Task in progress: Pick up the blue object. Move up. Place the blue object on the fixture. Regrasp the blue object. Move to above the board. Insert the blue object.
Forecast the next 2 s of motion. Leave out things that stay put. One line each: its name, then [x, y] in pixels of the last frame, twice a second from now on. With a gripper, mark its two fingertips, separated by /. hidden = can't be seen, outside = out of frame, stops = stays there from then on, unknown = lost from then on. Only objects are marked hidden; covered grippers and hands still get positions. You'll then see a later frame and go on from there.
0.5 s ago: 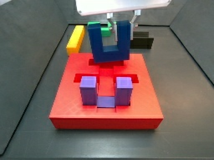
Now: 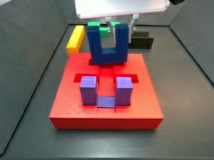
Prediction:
blue U-shaped block: [108, 45] [107, 46] [106, 47] [105, 49] [104, 50]
gripper: [129, 40]/[115, 42] [128, 41]/[114, 43] [127, 43]/[113, 44] [125, 45]/[112, 46] [124, 51]/[111, 51]

